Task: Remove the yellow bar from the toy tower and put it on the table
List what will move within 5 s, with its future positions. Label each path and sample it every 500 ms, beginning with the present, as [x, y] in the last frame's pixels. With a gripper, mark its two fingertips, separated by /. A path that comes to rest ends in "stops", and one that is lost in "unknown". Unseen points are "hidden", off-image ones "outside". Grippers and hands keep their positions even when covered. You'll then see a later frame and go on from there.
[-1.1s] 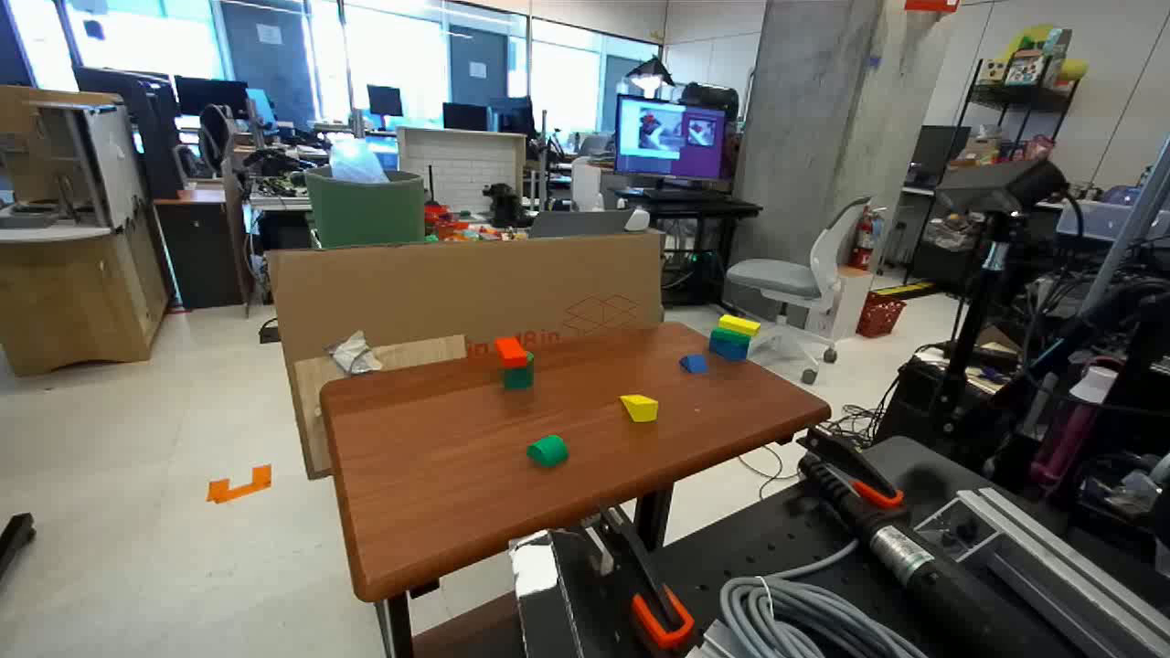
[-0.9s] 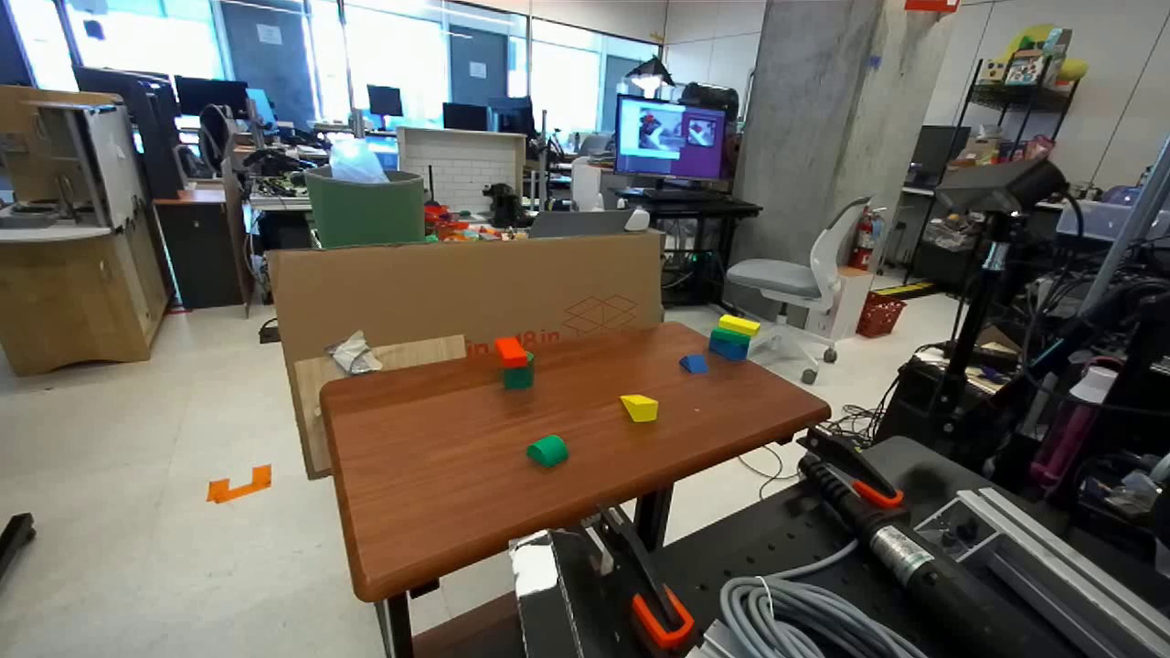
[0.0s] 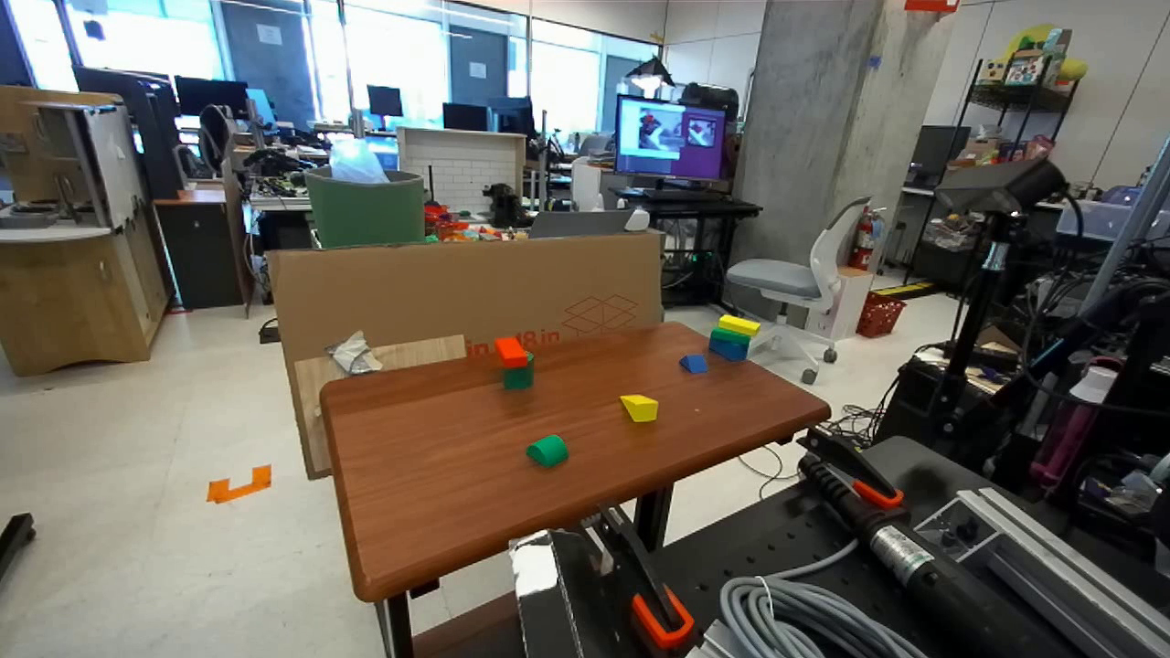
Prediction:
gripper: outside [832, 4]/outside [819, 34]/[767, 9] [811, 82]/[766, 66] [800, 138]/[762, 129] [788, 208]/[755, 202] [785, 249]/[753, 246] [781, 276]/[752, 281] [789, 286]/[764, 297] [782, 287]/[759, 301] [768, 301]/[746, 316]

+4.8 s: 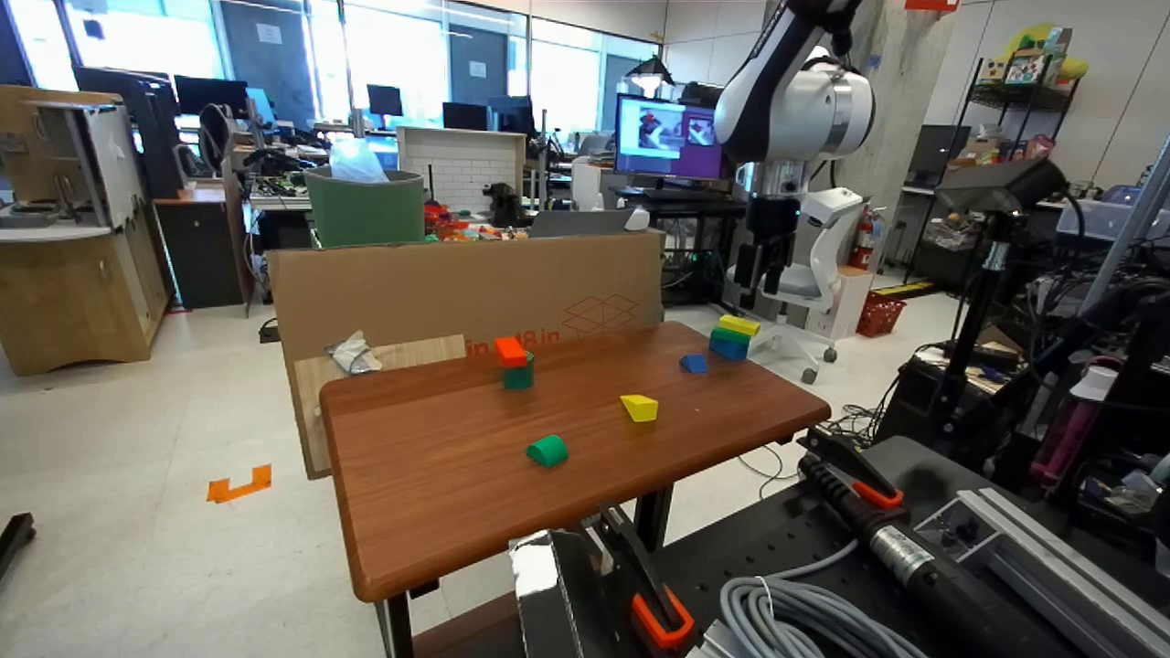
yellow bar: [739, 325] [739, 325] [739, 325] [732, 305] [726, 284] [746, 269] [782, 258] [794, 285] [779, 306] [775, 338] [775, 359]
gripper: [770, 294]/[747, 309] [766, 309]/[744, 324] [756, 320]/[742, 331] [748, 323]/[739, 329] [733, 295]/[724, 301] [755, 259]/[748, 266] [793, 260]/[790, 267] [804, 285]/[810, 291] [780, 305]/[789, 312] [780, 336]/[790, 343] [782, 356]/[792, 363]

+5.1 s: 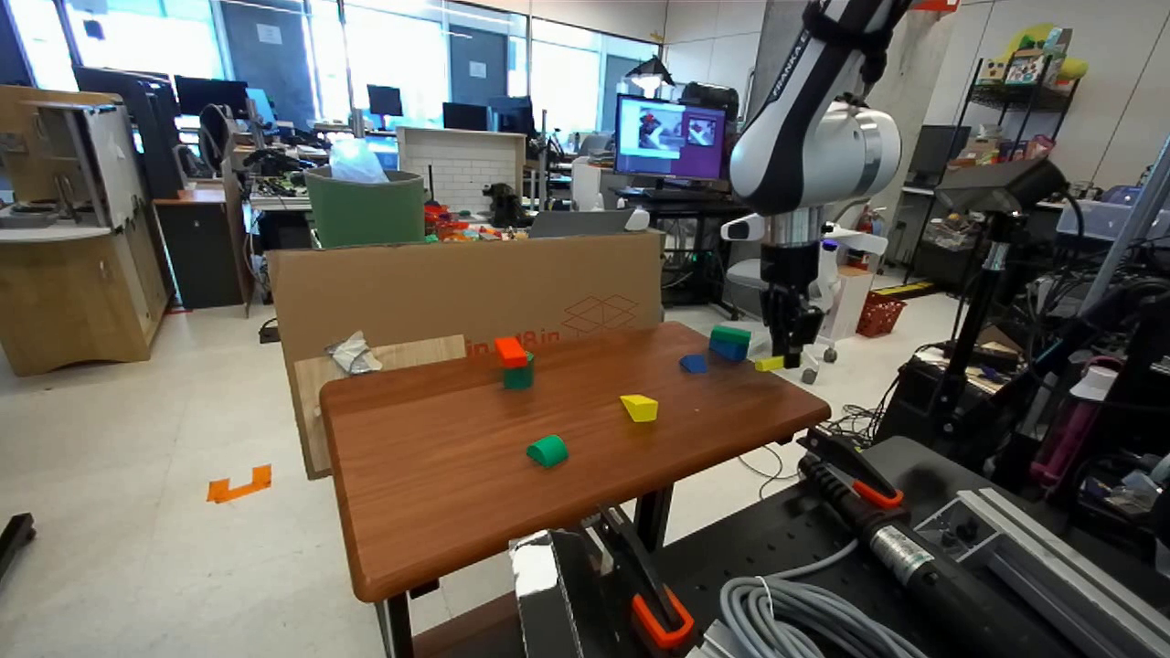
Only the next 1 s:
gripper: [781, 358]/[792, 366] [774, 367]/[783, 376] [757, 347]/[774, 368]

